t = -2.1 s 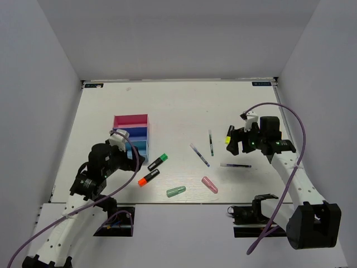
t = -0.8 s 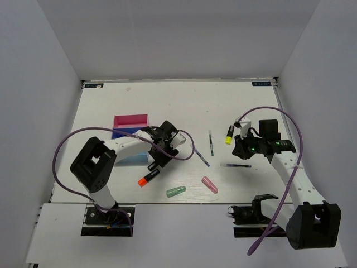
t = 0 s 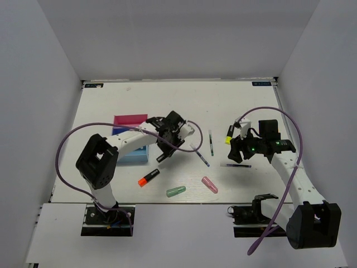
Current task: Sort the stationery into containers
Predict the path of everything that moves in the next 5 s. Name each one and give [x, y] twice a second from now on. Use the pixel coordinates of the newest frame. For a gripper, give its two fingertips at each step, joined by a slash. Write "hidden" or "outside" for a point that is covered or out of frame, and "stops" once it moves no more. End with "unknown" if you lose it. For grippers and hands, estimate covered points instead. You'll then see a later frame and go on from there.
green-capped black highlighter: [166, 154] hidden hidden hidden hidden [137, 124] [137, 124] [137, 124] [137, 124] [137, 124] hidden
robot's left gripper: [167, 152]/[170, 155] [154, 118]/[156, 122] [137, 111]/[139, 115] [137, 111]/[139, 116] [136, 111]/[141, 121] [168, 141]/[170, 148] [147, 167]/[152, 177] [146, 173]/[153, 181] [150, 179]/[153, 182] [158, 147]/[160, 152] [141, 121]/[143, 126]

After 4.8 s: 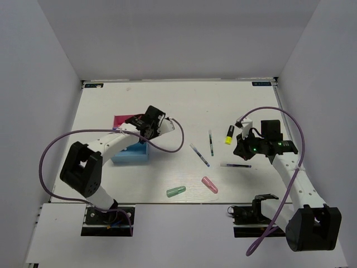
yellow-capped black highlighter: [229, 135] [229, 135] [229, 135] [229, 135] [229, 135] [230, 135] [225, 134] [182, 109] [146, 104] [130, 110] [134, 116]
robot's left gripper: [140, 132]/[142, 137] [138, 113]/[140, 118] [135, 109]/[139, 118] [140, 112]/[140, 112] [140, 160]/[153, 169] [139, 169]/[152, 179] [140, 171]/[152, 181] [138, 163]/[151, 173] [129, 137]/[145, 147] [128, 140]/[144, 149] [128, 141]/[144, 151]
robot's right gripper: [234, 152]/[234, 152] [234, 153]/[234, 153] [232, 155]/[237, 151] [238, 143]/[243, 142] [228, 131]/[238, 131] [228, 134]/[236, 135] [226, 136]/[230, 136] [186, 104]/[188, 101] [143, 105]/[144, 102] [126, 112]/[126, 108] [132, 116]/[132, 112]

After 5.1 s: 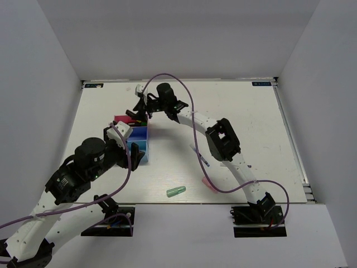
yellow-capped black highlighter: [136, 117] [128, 124] [128, 125] [128, 125] [128, 125] [128, 125] hidden hidden hidden hidden hidden
translucent green case: [176, 192] [176, 192] [176, 192] [176, 192] [176, 189] [172, 175] hidden [135, 134] [137, 137] hidden hidden
robot's left gripper: [128, 142]/[144, 152] [150, 154]/[150, 154] [167, 181]/[172, 189] [174, 185]/[179, 195] [176, 189]/[178, 192] [171, 163]/[173, 167] [141, 129]/[143, 132] [134, 129]/[136, 132] [131, 124]/[137, 132] [155, 148]/[159, 152] [148, 167]/[154, 173]
robot's right gripper: [131, 118]/[133, 110] [144, 102]/[144, 102] [211, 130]/[213, 130] [219, 145]/[222, 144] [221, 142]/[224, 142] [221, 145]/[221, 145] [219, 150]/[219, 150] [219, 153]/[220, 148] [218, 155]/[223, 146] [213, 182]/[217, 174] [205, 187]/[211, 175]

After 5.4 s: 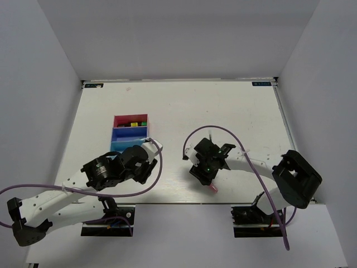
translucent pink case: [210, 185] [210, 185] [211, 185] [212, 185] [212, 184] [212, 184] hidden [139, 119] hidden hidden [127, 138]
robot's left gripper: [144, 168]/[150, 173] [138, 170]/[145, 175] [138, 170]/[144, 176] [138, 170]/[144, 176] [137, 171]/[143, 176] [139, 164]/[146, 170] [146, 154]/[152, 160] [148, 153]/[154, 160] [147, 153]/[154, 160] [153, 155]/[155, 157] [178, 156]/[178, 156]
robot's right gripper: [202, 183]/[207, 175] [200, 178]/[204, 171] [204, 180]/[209, 170] [214, 192]/[218, 180] [209, 183]/[211, 179] [200, 177]/[202, 173] [144, 134]/[144, 131] [135, 122]/[135, 119] [133, 128]/[134, 124] [142, 119]/[142, 119] [208, 126]/[215, 124]

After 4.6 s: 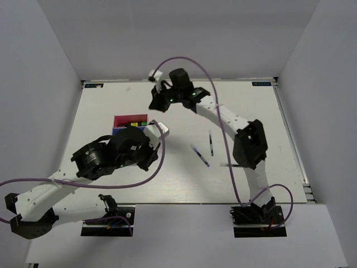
blue pen with clear cap: [200, 155] [200, 155] [200, 155] [200, 155] [200, 155] [197, 157] [185, 154] [158, 147] [126, 145] stops
robot's left gripper: [157, 156]/[158, 156] [183, 155]/[183, 155] [198, 148]/[204, 145] [192, 154]/[198, 151] [194, 155]/[199, 152] [195, 156]/[195, 156] [190, 159]/[191, 159] [143, 139]/[144, 139] [123, 143]/[123, 142] [126, 136]/[126, 135] [123, 144]/[126, 141]
robot's right gripper: [149, 107]/[149, 107] [219, 137]/[226, 135] [228, 138]/[236, 138] [235, 133]/[243, 135] [238, 132]/[245, 135] [240, 130]/[247, 133] [235, 135]/[238, 136] [233, 138]/[234, 138] [233, 137]/[234, 138] [231, 139]/[233, 139] [230, 141]/[233, 141]

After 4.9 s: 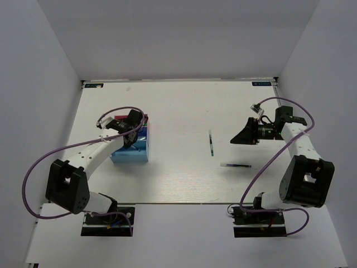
green pen with clear cap: [211, 143] [211, 143] [211, 143] [209, 142] [208, 145] [165, 127] hidden hidden hidden hidden hidden
robot's left gripper: [125, 142]/[125, 141] [124, 144]/[128, 138] [125, 148]/[142, 146] [120, 159]/[136, 160] [122, 160]/[139, 161] [133, 147]/[148, 151] [144, 147]/[156, 155] [146, 150]/[157, 159] [149, 153]/[156, 159] [158, 156]/[164, 162] [156, 163]/[165, 171]
robot's right gripper: [230, 141]/[233, 141] [220, 145]/[225, 144] [208, 140]/[213, 138] [207, 140]/[210, 138] [207, 143]/[207, 143] [164, 123]/[164, 123] [133, 136]/[133, 136] [125, 138]/[125, 138] [126, 140]/[126, 135] [177, 127]/[178, 124] [235, 168]/[235, 161]

